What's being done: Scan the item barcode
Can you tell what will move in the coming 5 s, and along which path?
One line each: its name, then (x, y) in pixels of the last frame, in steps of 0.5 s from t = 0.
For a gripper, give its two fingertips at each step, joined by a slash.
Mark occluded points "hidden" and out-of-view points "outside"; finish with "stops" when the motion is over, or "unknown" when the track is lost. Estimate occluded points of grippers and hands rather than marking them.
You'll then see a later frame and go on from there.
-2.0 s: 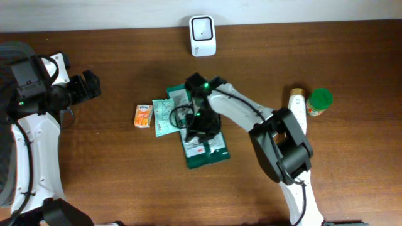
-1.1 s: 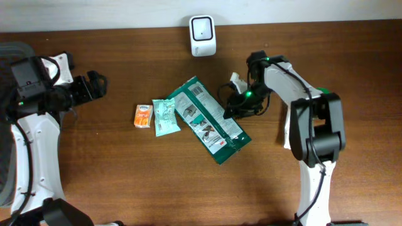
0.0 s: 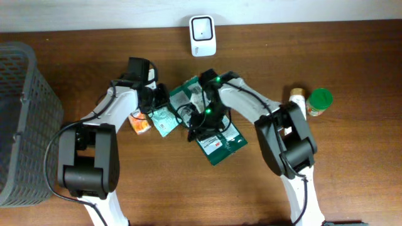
large green and white pouch: (209, 121) (227, 108) (232, 108) (229, 107) (223, 106) (220, 109) (219, 109) (216, 108) (214, 107) (221, 92) (243, 57)
robot's left gripper: (168, 102)/(168, 102) (181, 101)/(181, 101) (205, 94)/(205, 94) (193, 99)/(193, 99) (193, 123)/(193, 123) (205, 136)/(205, 136) (201, 100)/(201, 100) (205, 109)/(205, 109) (205, 109)/(205, 109) (199, 108)/(199, 108) (142, 70)/(145, 69)
robot's right gripper: (190, 140)/(198, 140) (239, 118)/(248, 117) (239, 98)/(254, 99) (259, 115)/(267, 115) (254, 103)/(263, 104) (235, 105)/(249, 110) (224, 110)/(234, 116) (214, 107)/(223, 113) (210, 105)/(216, 108) (210, 108)/(210, 108) (257, 54)/(257, 54)

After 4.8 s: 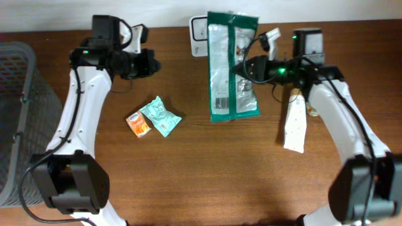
large green and white pouch: (233, 67) (259, 44) (229, 22) (203, 22) (182, 23) (182, 23) (192, 26) (242, 40) (291, 53) (279, 94) (271, 121)
gray plastic basket: (26, 124) (26, 124) (26, 124) (21, 128) (16, 132) stops
robot's left gripper: (160, 66)/(160, 66) (116, 74)/(146, 69) (115, 74)/(145, 69) (80, 78)/(109, 67) (33, 96)/(60, 77) (33, 82)/(60, 64) (81, 50)/(113, 52) stops
robot's right gripper: (235, 69)/(236, 69) (264, 43)/(264, 43) (230, 23)/(230, 23) (207, 15)/(207, 15) (186, 23)/(186, 23) (186, 23)/(186, 23) (185, 24)/(185, 24) outside (288, 55)/(288, 55) (294, 111)/(298, 112) (250, 73)/(273, 71)

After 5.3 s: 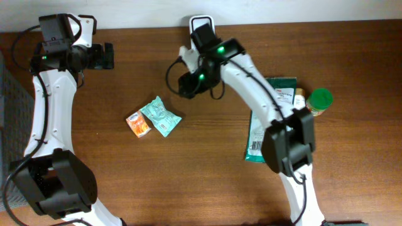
mint green wipes packet: (161, 117) (161, 117) (174, 115) (183, 114) (187, 115) (190, 116) (190, 117) (189, 118) (190, 118) (199, 104) (224, 70)
robot's left gripper: (81, 51)/(113, 52) (81, 53)/(113, 54) (84, 56)/(115, 54) (99, 57)/(129, 56) (86, 64)/(112, 51) (100, 71)/(127, 58) (156, 101)/(156, 101) (178, 113)/(178, 113) (179, 117)/(179, 117) (176, 117)/(182, 113) (135, 105)/(158, 90)
robot's right gripper: (180, 94)/(194, 88) (164, 114)/(174, 110) (175, 122)/(175, 122) (190, 109)/(199, 106) (160, 112)/(167, 108) (212, 87)/(222, 87) (195, 111)/(204, 111) (192, 114)/(201, 115) (190, 112)/(196, 113) (193, 115)/(194, 115) (239, 61)/(239, 61)

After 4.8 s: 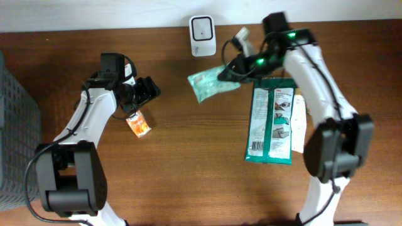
large green and white pouch: (271, 121) (271, 121) (271, 121) (271, 121) (271, 121) (271, 121) (271, 121) (263, 121) (258, 122) stops
mint green wipes packet: (214, 83) (239, 49) (221, 5) (212, 6) (216, 17) (252, 56) (288, 95) (300, 118) (298, 123) stops
robot's left gripper: (142, 104)/(161, 91) (121, 103)/(145, 89) (115, 103)/(141, 88) (115, 103)/(141, 88) (115, 103)/(141, 88) (115, 102)/(141, 88) (115, 102)/(141, 88) (116, 102)/(141, 88) (115, 102)/(141, 88) (91, 65)/(123, 54) (74, 67)/(107, 53)
robot's right gripper: (220, 78)/(220, 78) (248, 44)/(248, 44) outside (213, 13)/(213, 13) (210, 11)/(210, 11) (215, 10)/(215, 9) (294, 77)/(294, 77) (295, 105)/(317, 111) (224, 84)/(248, 84) (175, 90)/(195, 83) (140, 124)/(152, 119)

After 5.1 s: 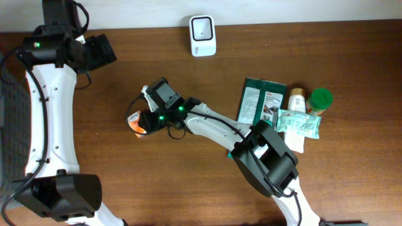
small orange tissue pack: (138, 124) (158, 115) (186, 108) (184, 117) (184, 117) (185, 111) (226, 60) (219, 68) hidden hidden hidden
robot's left gripper: (75, 68)/(108, 54) (75, 69)/(108, 55) (78, 63)/(110, 48) (112, 81)/(137, 71) (111, 80)/(138, 69) (113, 84)/(141, 72) stops
robot's right gripper: (139, 125)/(149, 120) (149, 130)/(149, 130) (190, 118)/(191, 118) (191, 116)/(201, 116) (186, 122)/(191, 121) (189, 116)/(189, 116) (229, 69)/(229, 69) (225, 74)/(225, 74) (218, 17)/(218, 17) (219, 27)/(219, 27) (228, 44)/(228, 44)

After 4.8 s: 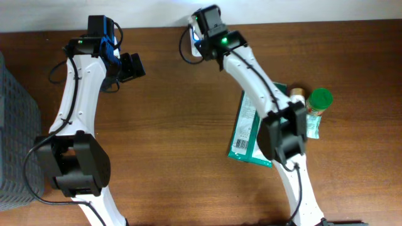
small orange tissue pack: hidden (252, 73) (258, 119) stops
robot's left gripper: (113, 84)/(141, 72) (113, 84)/(141, 72) (113, 84)/(141, 72) (113, 84)/(141, 72) (113, 84)/(141, 72) (113, 84)/(141, 73) (113, 84)/(141, 73) (113, 84)/(141, 73) (77, 64)/(115, 49) (75, 121)/(116, 117) (94, 143)/(130, 143)
robot's right gripper: (210, 39)/(210, 39) (258, 75)/(258, 75) (260, 114)/(271, 115) (286, 84)/(328, 78) (314, 67)/(362, 58) (287, 124)/(325, 116) (276, 140)/(309, 132) stops

